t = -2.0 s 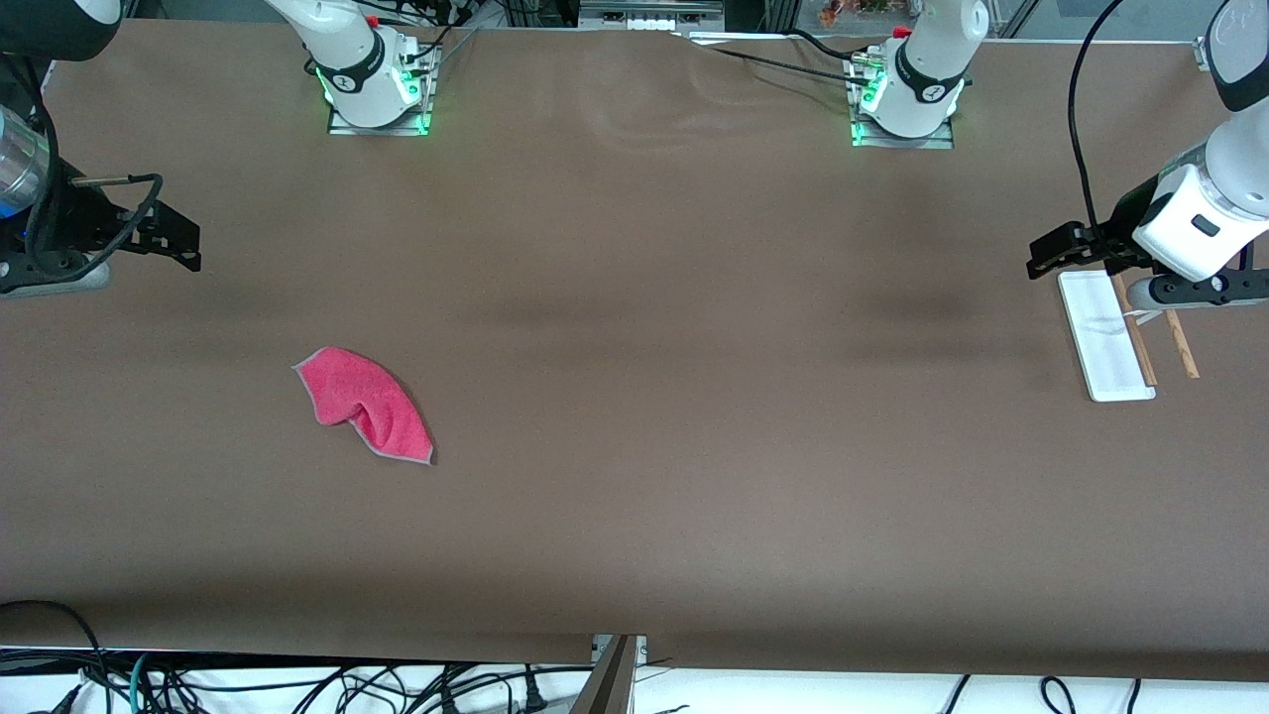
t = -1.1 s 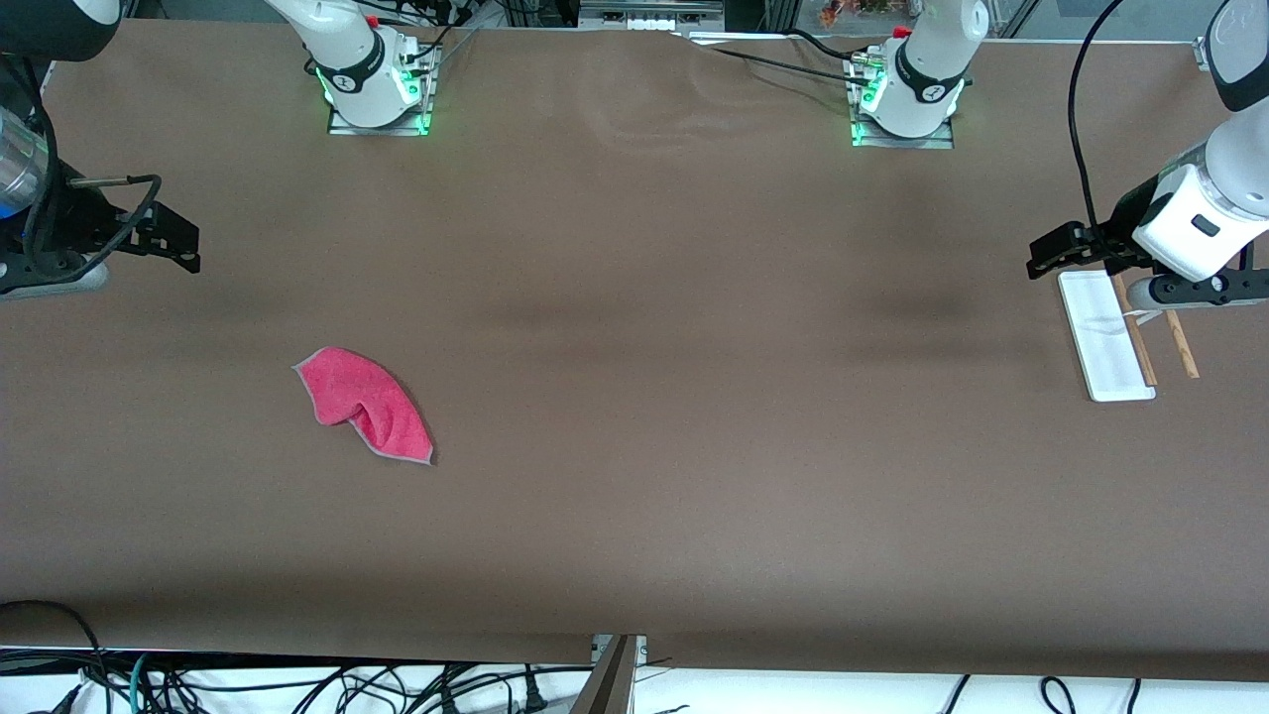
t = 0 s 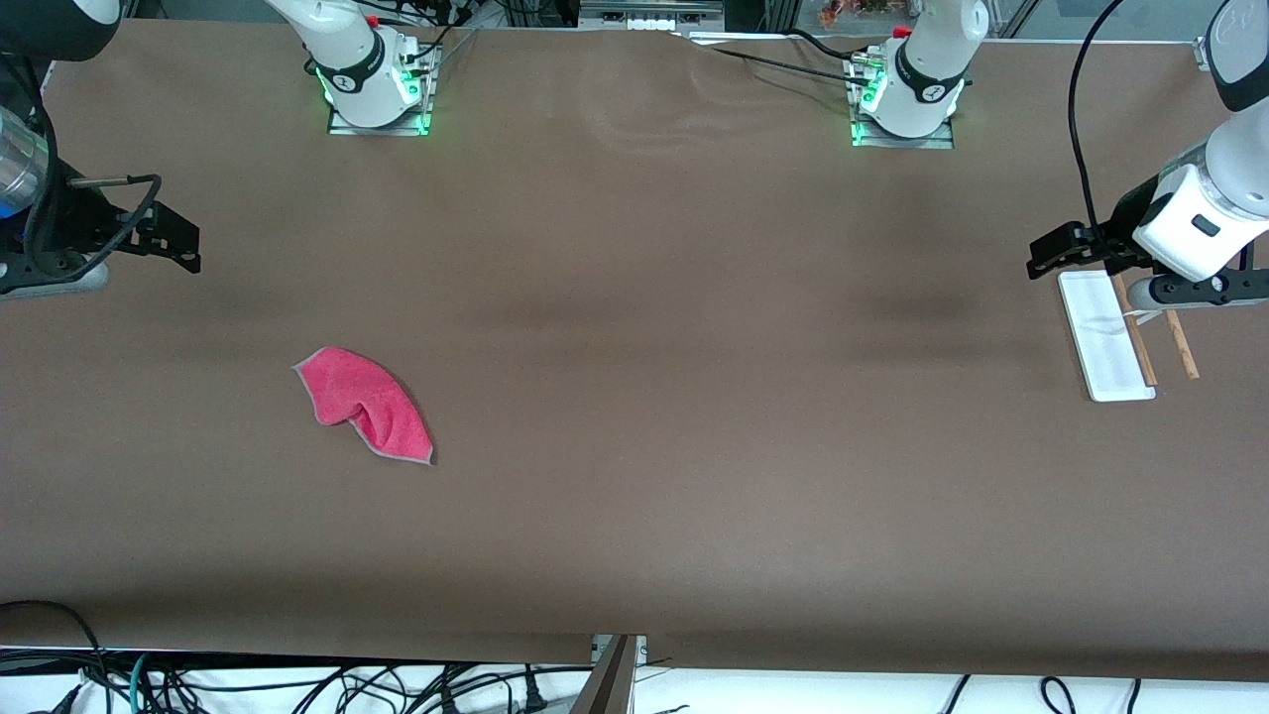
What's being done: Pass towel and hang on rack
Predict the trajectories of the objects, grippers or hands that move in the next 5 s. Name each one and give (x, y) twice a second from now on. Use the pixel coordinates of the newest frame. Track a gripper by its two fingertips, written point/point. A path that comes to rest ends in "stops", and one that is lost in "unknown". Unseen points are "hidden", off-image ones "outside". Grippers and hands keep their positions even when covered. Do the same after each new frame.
pink and grey towel: (369, 403) (369, 403) (369, 403) (369, 403) (369, 403) (369, 403) (369, 403) (369, 403) (369, 403) (369, 403) (414, 432)
robot's right gripper: (107, 274)/(193, 266) (107, 275)/(193, 266) (108, 277)/(194, 269) (145, 333)/(224, 323) (229, 413)/(297, 400) (338, 461)/(399, 445) (384, 469)/(438, 453) (396, 464)/(447, 448) (410, 460)/(440, 451) (420, 460)/(421, 460) (390, 456)/(391, 456)

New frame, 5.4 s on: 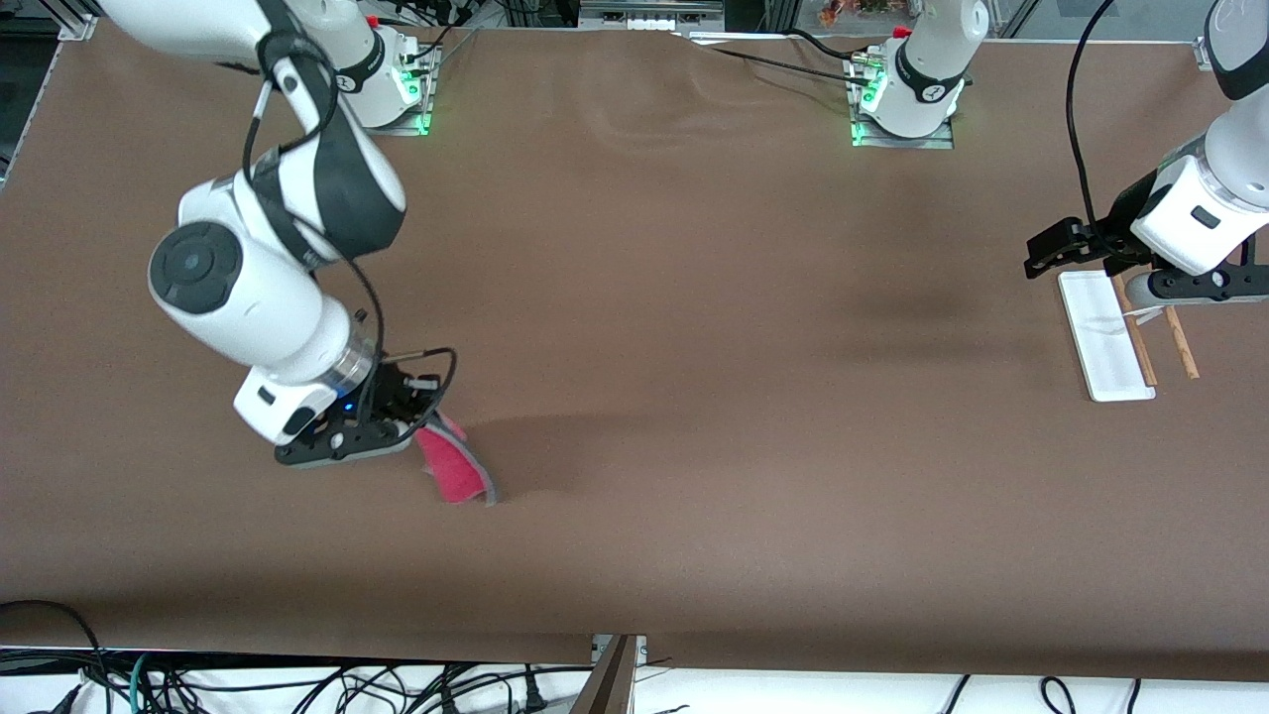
pink and grey towel: (450, 456) (537, 397) (637, 352) (665, 324) (661, 333) stops
robot's left gripper: (1029, 270)/(1102, 268) (1031, 272)/(1104, 270) (1037, 288)/(1110, 286) (1010, 307)/(1077, 306) (946, 317)/(1000, 331) (849, 354)/(897, 380) (756, 372)/(800, 410) (711, 352)/(750, 400) (757, 357)/(790, 409) (715, 323)/(740, 381) (698, 321)/(722, 379)
robot's right gripper: (417, 422)/(418, 422) (512, 365)/(513, 365) (613, 310)/(614, 310) (661, 289)/(662, 289) (661, 289)/(662, 289) (663, 291)/(665, 291) (668, 295)/(669, 295) stops

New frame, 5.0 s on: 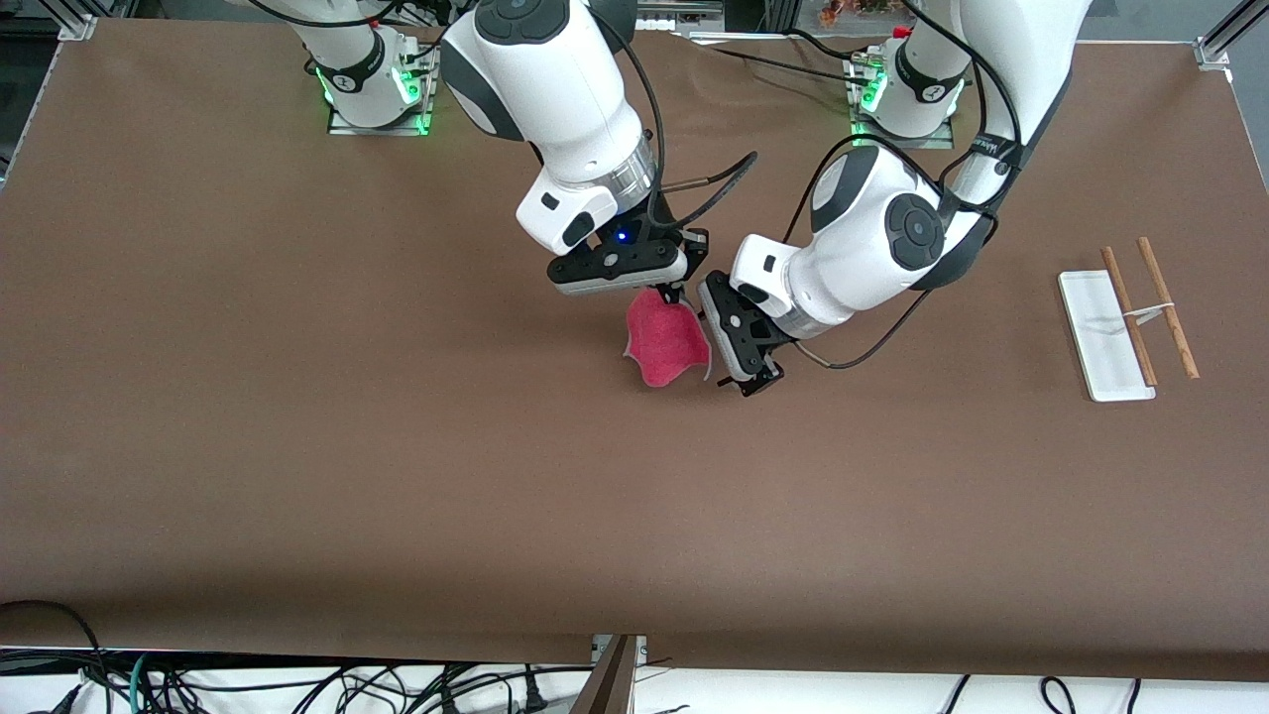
pink and grey towel: (666, 337) (666, 337) (672, 339) (730, 384) (810, 405) (929, 384) (1095, 351) (1127, 319) (1139, 304) (1150, 290) (1162, 276)
robot's left gripper: (698, 321)/(722, 379) (694, 330)/(709, 371) (708, 360)/(709, 362) (742, 380)/(742, 382) (830, 386)/(831, 387) (1007, 362)/(1008, 363) (1131, 307)/(1132, 308) (1166, 273)/(1167, 274) (1183, 252)/(1184, 252) (1215, 229)/(1216, 229) (1226, 219)/(1226, 220)
robot's right gripper: (672, 299)/(673, 299) (672, 299)/(673, 299) (672, 300)/(674, 299) (673, 301)/(674, 301) (651, 304)/(697, 298) (609, 321)/(683, 310) (504, 378)/(578, 367) (434, 413)/(507, 411) (351, 439)/(423, 447) (279, 441)/(356, 442) (120, 414)/(204, 425)

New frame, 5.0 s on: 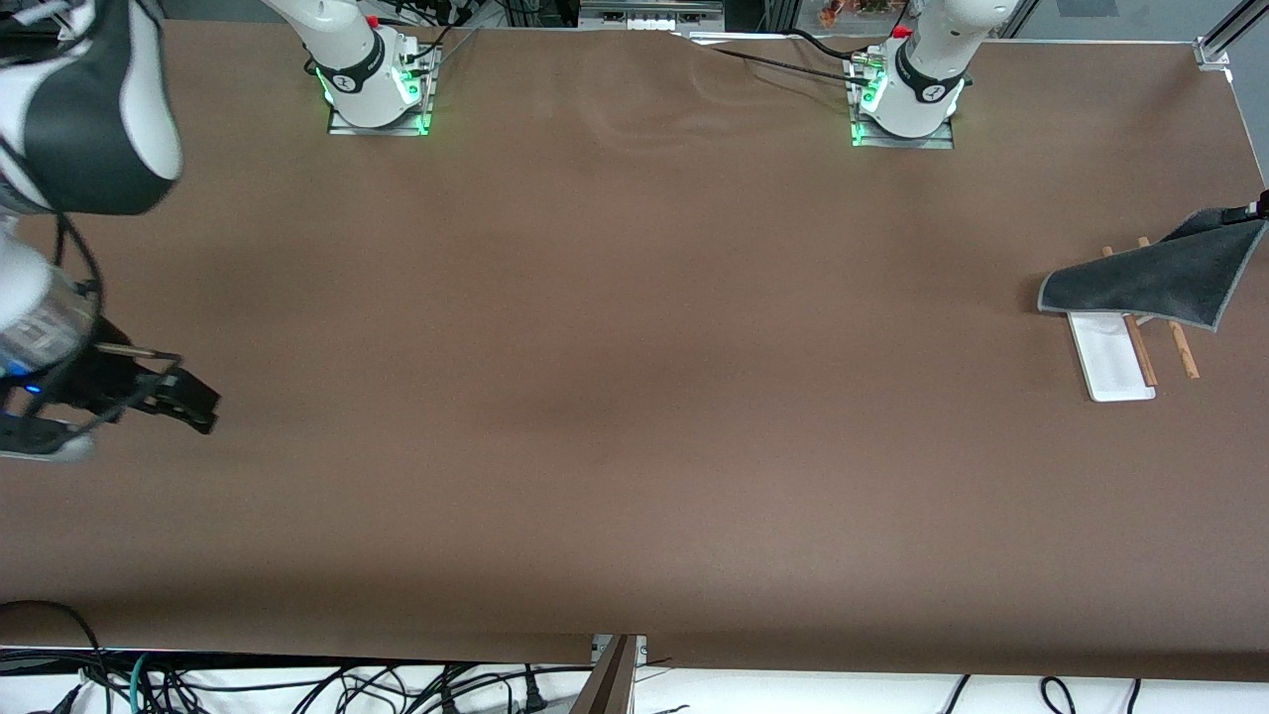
pink and grey towel: (1162, 276) (1145, 282) (1129, 287) (1120, 288) stops
robot's left gripper: (1226, 219)/(1226, 220) (1220, 232)/(1225, 238) (1223, 224)/(1237, 242) (1253, 228)/outside (1247, 259)/outside (1196, 274)/(1236, 283) (1128, 287)/(1179, 285) (1085, 288)/(1142, 287) (1060, 253)/(1133, 254) (1082, 245)/(1161, 238) (1067, 231)/(1142, 222)
robot's right gripper: (122, 415)/(207, 425) (39, 312)/(129, 325) (81, 262)/(162, 268) (73, 265)/(155, 267) (76, 268)/(158, 269) stops

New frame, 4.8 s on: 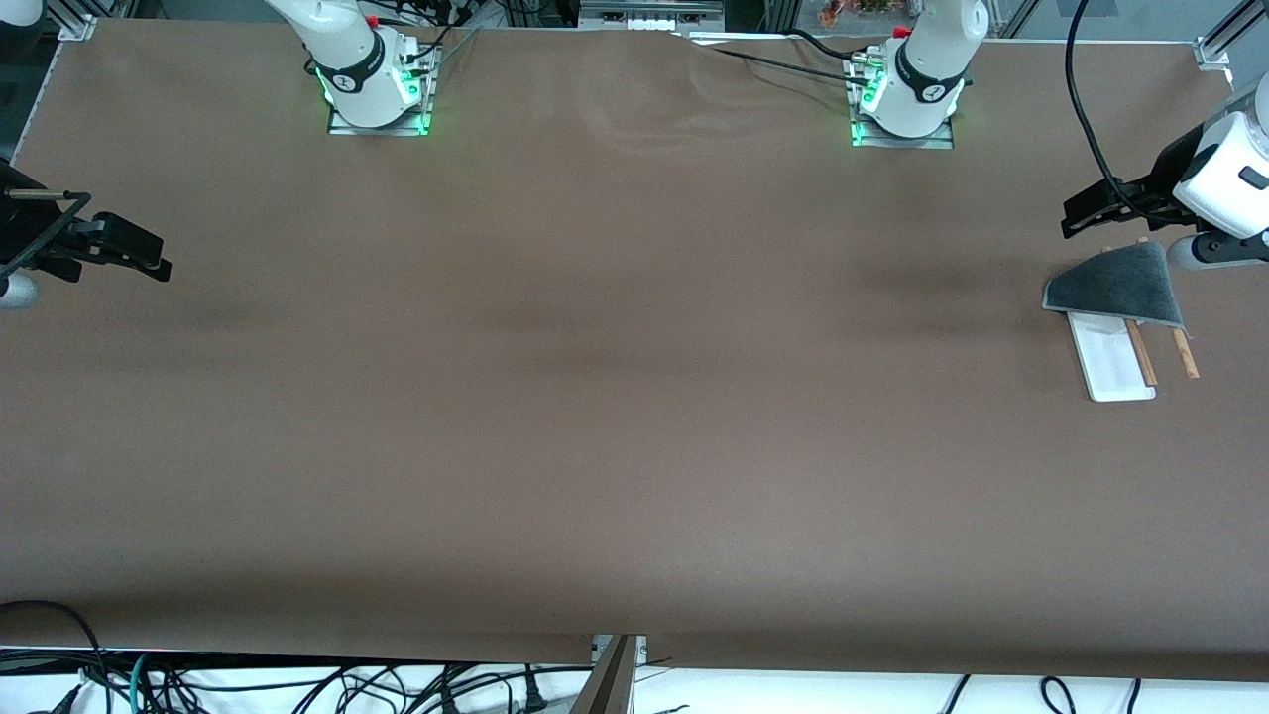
robot's left gripper: (1067, 230)/(1145, 223) (1052, 232)/(1127, 225) stops

